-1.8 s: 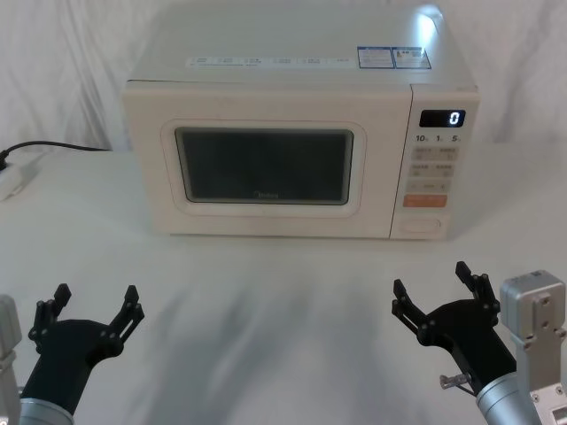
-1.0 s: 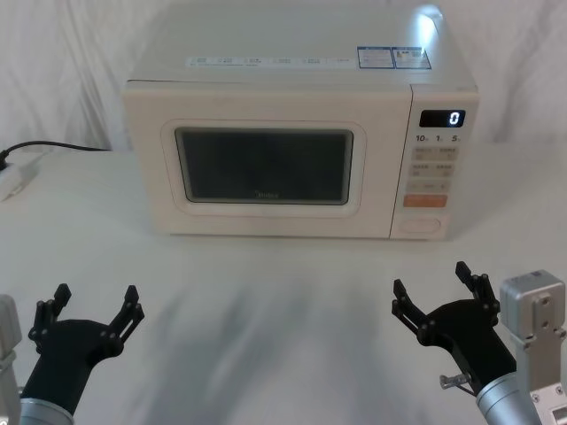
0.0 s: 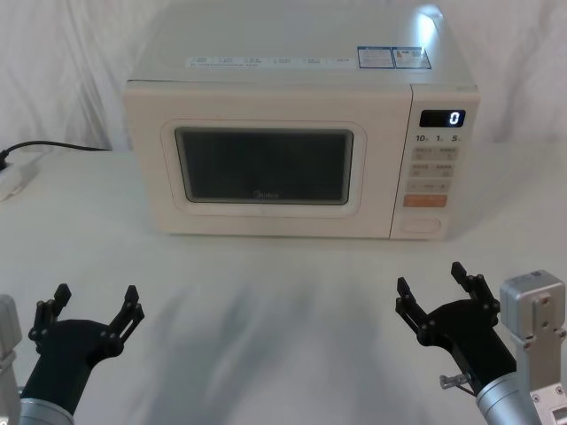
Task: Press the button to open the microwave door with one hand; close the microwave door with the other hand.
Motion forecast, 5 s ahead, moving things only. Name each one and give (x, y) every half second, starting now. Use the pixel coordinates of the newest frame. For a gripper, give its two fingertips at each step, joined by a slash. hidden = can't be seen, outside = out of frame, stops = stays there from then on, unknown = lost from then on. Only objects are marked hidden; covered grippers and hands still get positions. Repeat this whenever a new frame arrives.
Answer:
robot's right gripper: (400, 274)/(453, 261) (413, 271)/(440, 264) (428, 271)/(430, 271) (428, 270)/(430, 269) (427, 259)/(428, 258) (407, 249)/(408, 248) (401, 241)/(402, 240) (400, 234)/(401, 233) (405, 228)/(406, 228) (415, 225)/(417, 225) (425, 226)/(426, 226)

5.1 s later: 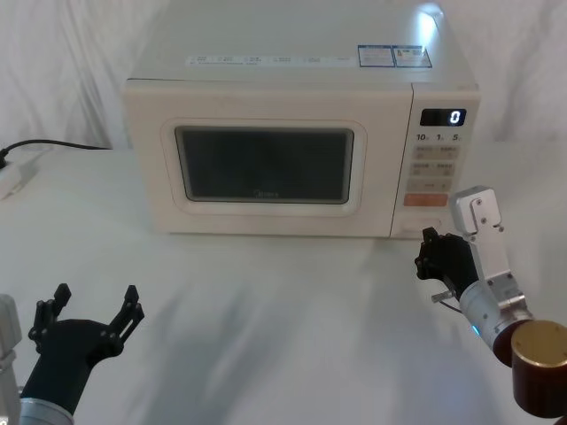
microwave door: (268, 159) (268, 159) (268, 159) (268, 159) (268, 159) (268, 160) (268, 160) (268, 160) (229, 213) (201, 247) (191, 251)
robot's right gripper: (424, 227)/(426, 226) (421, 224)/(423, 224) (419, 223)/(421, 223) (419, 220)/(421, 220) (419, 219)/(421, 219) (420, 219)/(422, 218) (425, 215)/(426, 215) (421, 213)/(422, 212) (421, 212)/(422, 212) (427, 216)/(428, 216) (427, 223)/(429, 223)

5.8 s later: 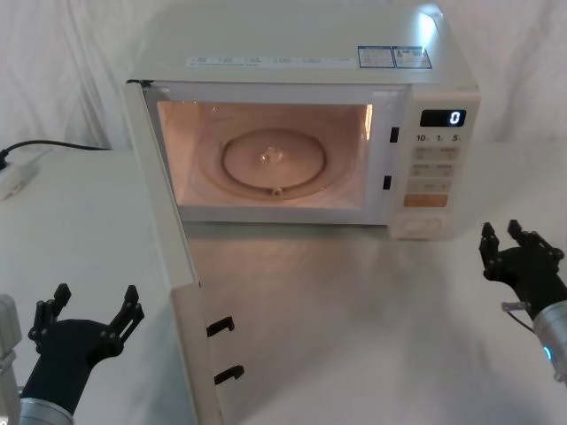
robot's left gripper: (64, 284)/(127, 285) (64, 284)/(127, 285) (64, 284)/(127, 285) (64, 284)/(127, 285) (64, 284)/(127, 285) (70, 284)/(121, 284) (84, 285)/(106, 285) (93, 288)/(94, 288) (92, 288)/(94, 288) (62, 278)/(63, 278) (77, 247)/(79, 247)
robot's right gripper: (488, 219)/(508, 218) (500, 227)/(548, 226) (498, 232)/(556, 231) stops

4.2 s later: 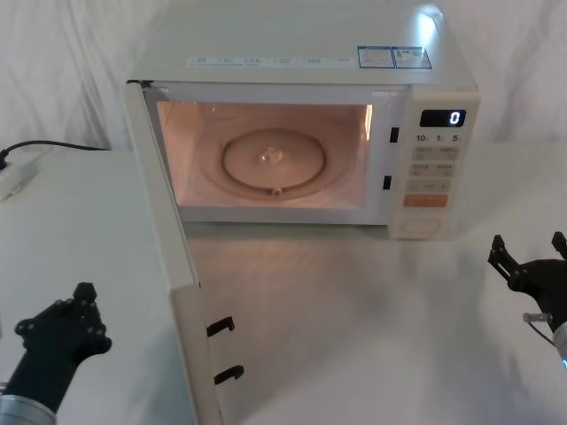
microwave door: (174, 257) (174, 257) (174, 257) (193, 248) (213, 238) (232, 229) (252, 209) (264, 194) (268, 181) (269, 173) (269, 166)
robot's left gripper: (83, 283)/(85, 283) (56, 269)/(58, 269) (97, 235)/(98, 235) (132, 218)/(134, 218) (172, 201)/(174, 201) (216, 175)/(217, 176) (251, 147)/(252, 147) (267, 136)/(269, 136) (273, 127)/(274, 127) (274, 121)/(276, 121) (273, 115)/(274, 116)

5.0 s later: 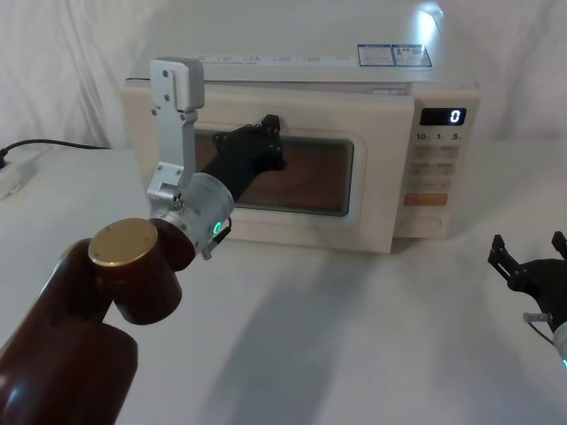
robot's left gripper: (273, 115)/(274, 116) (280, 112)/(282, 112) (279, 110)/(281, 110) (276, 111)/(278, 111) (276, 111)/(277, 111) (277, 107)/(279, 107) (273, 105)/(276, 105) (235, 132)/(258, 138) (184, 172)/(232, 187) (152, 207)/(205, 221) (139, 225)/(192, 235)

